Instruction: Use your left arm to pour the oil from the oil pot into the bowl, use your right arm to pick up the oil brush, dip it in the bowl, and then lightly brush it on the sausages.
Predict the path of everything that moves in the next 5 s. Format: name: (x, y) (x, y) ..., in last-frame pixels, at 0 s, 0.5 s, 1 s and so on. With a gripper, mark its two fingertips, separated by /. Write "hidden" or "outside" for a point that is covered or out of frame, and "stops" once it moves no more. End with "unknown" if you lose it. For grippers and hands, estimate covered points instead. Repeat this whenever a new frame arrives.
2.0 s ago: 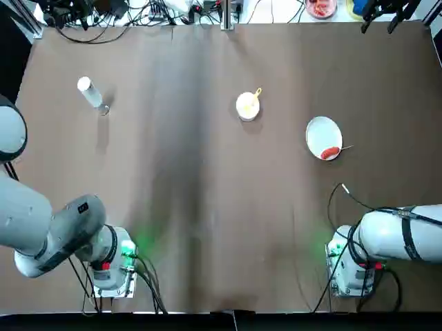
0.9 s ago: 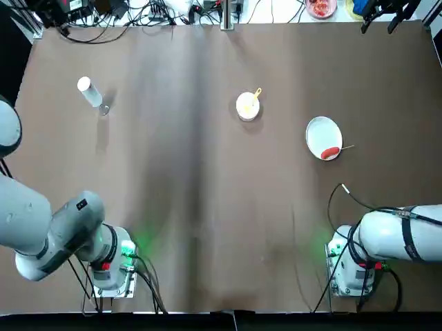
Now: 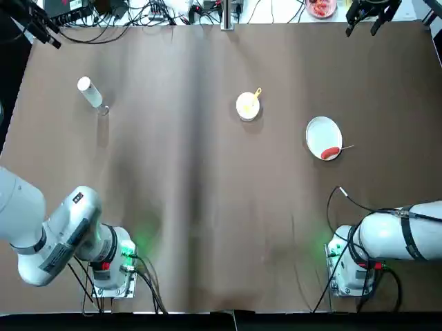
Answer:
clear oil bottle with white cap: (93, 96) (93, 96) (93, 96) (93, 96) (93, 96) (93, 96) (93, 96) (93, 96) (92, 97) (93, 92) (97, 74)
left gripper: (59, 47)/(59, 32) (63, 56)/(66, 36) (72, 82)/(75, 62) (79, 94)/(83, 74) (84, 99)/(87, 79) (89, 102)/(92, 82) (94, 103)/(97, 83) (97, 101)/(99, 85) (96, 99)/(98, 86) (98, 93)/(100, 81) (102, 77)/(106, 65)
right gripper: (348, 36)/(373, 35) (338, 39)/(362, 38) (334, 38)/(356, 37) (351, 24)/(376, 25) (359, 25)/(385, 24) (359, 28)/(385, 27) stops

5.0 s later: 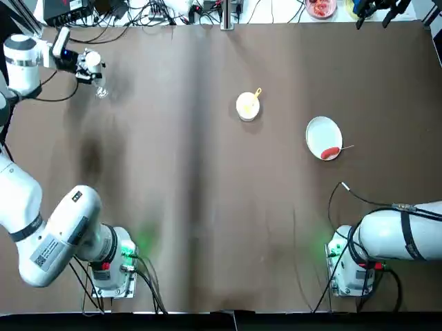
clear oil bottle with white cap: (97, 74) (113, 65) (135, 65) (155, 70) (182, 83) (205, 90) (217, 89) (222, 91) (227, 97) (226, 94) (213, 73)
left gripper: (102, 77)/(106, 65) (119, 67)/(123, 56) (142, 69)/(146, 58) (164, 73)/(167, 62) (193, 86)/(195, 74) (217, 93)/(216, 80) (229, 93)/(227, 80) (234, 98)/(232, 84) (240, 106)/(238, 91) (239, 104)/(237, 89) (222, 81)/(220, 67)
right gripper: (358, 29)/(385, 28) (358, 29)/(385, 28) (355, 30)/(382, 28) (346, 36)/(372, 33) (335, 46)/(359, 42) (320, 55)/(343, 54) (307, 59)/(328, 61) (294, 61)/(313, 65) (280, 62)/(297, 68) (272, 64)/(288, 72) (266, 67)/(281, 75)

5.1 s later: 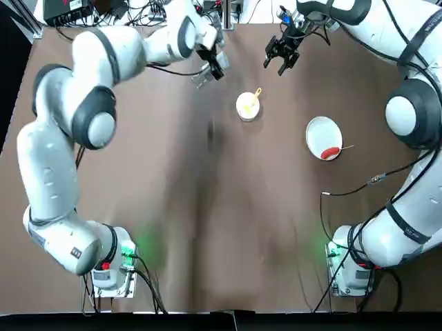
clear oil bottle with white cap: (211, 70) (193, 65) (177, 61) (159, 58) (137, 60) (117, 67) (97, 74) (95, 87) (95, 95) stops
orange-handled oil brush: (251, 102) (251, 102) (251, 102) (251, 102) (251, 102) (251, 102) (251, 102) (251, 103) (251, 103) (257, 92) (282, 90)
left gripper: (220, 78)/(218, 64) (199, 72)/(202, 59) (182, 68)/(186, 56) (163, 63)/(167, 51) (141, 63)/(145, 50) (121, 70)/(125, 57) (102, 77)/(104, 63) (99, 88)/(100, 76) (99, 97)/(99, 84) (95, 101)/(95, 80) (89, 101)/(89, 79)
right gripper: (265, 68)/(280, 75) (263, 70)/(274, 74) (264, 69)/(272, 70) (262, 75)/(268, 75) (260, 83)/(265, 83) (258, 88)/(262, 89) (257, 93)/(260, 94) (256, 92)/(258, 93) (256, 91)/(258, 92) (261, 79)/(264, 81) (286, 75)/(289, 76)

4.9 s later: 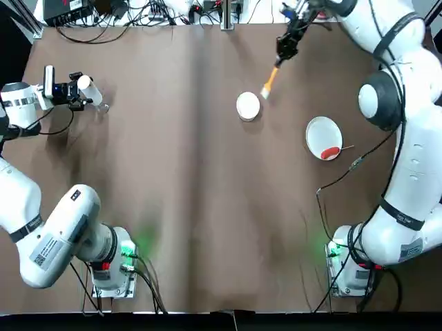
orange-handled oil brush: (270, 81) (314, 114) (321, 132) (328, 138) (334, 130) (333, 120) (313, 113) (294, 103) (276, 99) (263, 107) (257, 106)
red sausage on a stick: (331, 152) (331, 152) (331, 152) (334, 148) (337, 146) stops
left gripper: (93, 101)/(93, 79) (79, 101)/(79, 78) (63, 75)/(66, 50) (70, 56)/(76, 36) (93, 51)/(96, 35) (116, 52)/(110, 38) (126, 52)/(109, 40) (127, 45)/(107, 34) (125, 38)/(102, 29) (113, 35)/(89, 25) (86, 29)/(96, 22)
right gripper: (276, 66)/(278, 68) (316, 97)/(318, 97) (322, 117)/(325, 117) (328, 124)/(330, 124) (333, 116)/(336, 116) (332, 106)/(335, 106) (315, 98)/(318, 98) (299, 88)/(302, 89) (284, 84)/(287, 86) (270, 93)/(273, 95) (264, 93)/(267, 95)

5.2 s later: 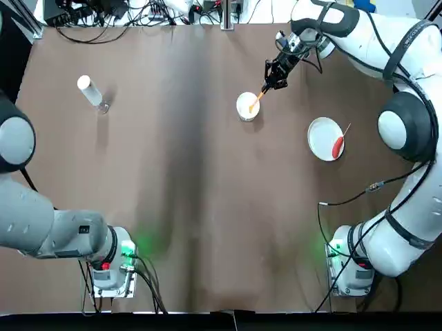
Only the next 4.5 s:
right gripper: (262, 92)/(264, 94) (259, 90)/(261, 92) (259, 88)/(262, 90) (261, 86)/(266, 91) (262, 82)/(271, 92) (288, 61)/(302, 69) (311, 46)/(331, 50) (332, 34)/(357, 33) (344, 36)/(369, 34) (347, 35)/(373, 32)

